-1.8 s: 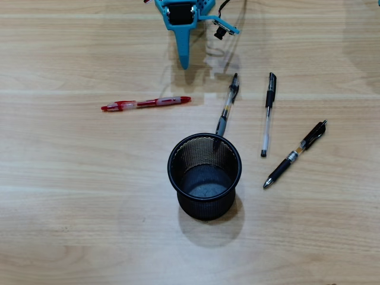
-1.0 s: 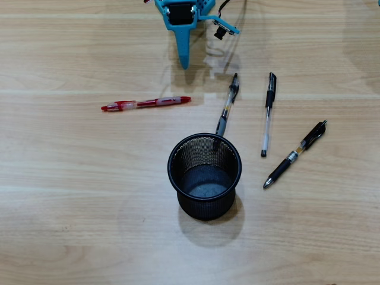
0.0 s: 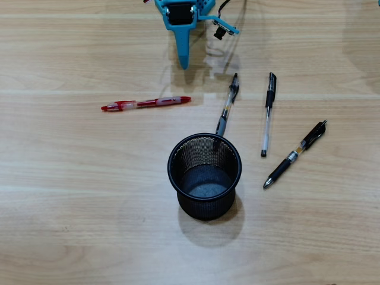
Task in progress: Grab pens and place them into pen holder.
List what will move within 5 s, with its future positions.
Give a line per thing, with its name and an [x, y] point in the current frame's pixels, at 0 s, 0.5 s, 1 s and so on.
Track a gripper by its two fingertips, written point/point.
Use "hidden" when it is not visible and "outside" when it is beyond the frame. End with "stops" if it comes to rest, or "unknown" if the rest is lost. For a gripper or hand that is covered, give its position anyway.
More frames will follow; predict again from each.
blue robot gripper: [185, 69]/[185, 65] [182, 69]/[182, 65] [174, 59]/[175, 56] [168, 58]/[169, 55] [162, 61]/[164, 59] [157, 64]/[160, 63] [161, 66]/[162, 62] [166, 81]/[166, 67] [167, 104]/[165, 79] [162, 120]/[159, 91] [157, 120]/[154, 95]

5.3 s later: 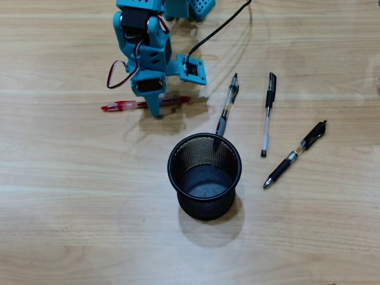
red pen: [146, 104] [145, 99] [140, 85] [149, 73] [178, 82] [203, 91] [218, 123] [215, 155] [204, 183] [198, 181] [203, 183]
blue robot gripper: [156, 116]/[154, 96] [153, 105]/[153, 96] [147, 90]/[148, 82] [155, 78]/[159, 72] [179, 84]/[189, 82] [197, 92]/[212, 93] [213, 126]/[228, 124] [211, 137]/[228, 134] [208, 130]/[228, 127] [214, 105]/[230, 104] [225, 71]/[232, 71]

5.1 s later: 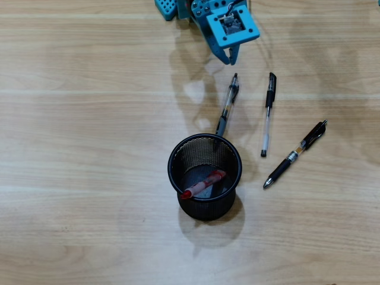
pen with grey grip: [226, 111] [226, 111] [226, 111] [226, 111] hidden hidden hidden [214, 45] [219, 35] [224, 21] [222, 73]
blue robot gripper: [227, 64]/[233, 64] [232, 76]/[239, 75] [228, 94]/[243, 92] [222, 103]/[241, 103] [224, 106]/[238, 107] [227, 106]/[237, 107] [222, 87]/[231, 89] [212, 57]/[223, 58] [212, 43]/[227, 44] [216, 34]/[233, 33] [214, 91]/[231, 89]

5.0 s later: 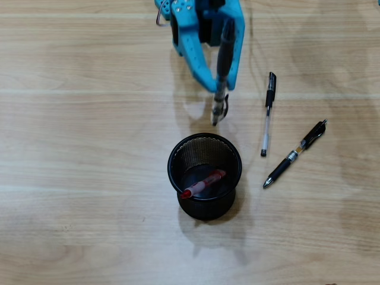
pen with grey grip: [222, 73] [214, 119] [209, 158] [213, 165] [217, 173] stops
blue robot gripper: [214, 91]/[231, 89] [207, 125]/[224, 123] [202, 148]/[221, 145] [208, 125]/[231, 121] [213, 101]/[241, 96] [232, 90]/[258, 85] [254, 81]/[275, 77] [276, 73]/[293, 69] [270, 84]/[293, 81] [257, 100]/[287, 99] [263, 106]/[286, 105]

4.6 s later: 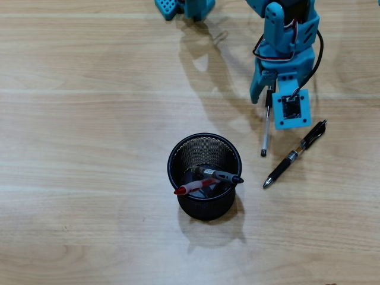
clear pen with black cap: [268, 115] [275, 114] [281, 114] [281, 112] [272, 99] [242, 61] [222, 53] [208, 92] [195, 131] [192, 179] [211, 170]
blue robot gripper: [254, 103]/[286, 102] [265, 106]/[286, 106] [275, 110]/[287, 110] [276, 110]/[285, 109] [268, 98]/[277, 98] [237, 63]/[249, 61] [215, 58]/[230, 54] [198, 93]/[215, 90] [181, 129]/[201, 127] [164, 159]/[189, 156] [163, 151]/[188, 149]

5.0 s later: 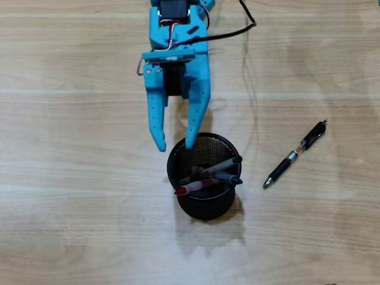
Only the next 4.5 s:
black pen with silver tip: [295, 154] [295, 154] [295, 154] [295, 154] [295, 154] [295, 154] [295, 154] [295, 154] [302, 160] [304, 161]
blue robot gripper: [163, 151]/[188, 149] [256, 103]/[268, 103] [330, 89]/[336, 89] [339, 111]/[346, 111] [302, 115]/[313, 115] [283, 120]/[301, 123] [285, 132]/[307, 137] [288, 140]/[313, 146] [299, 147]/[315, 152] [303, 148]/[313, 151]

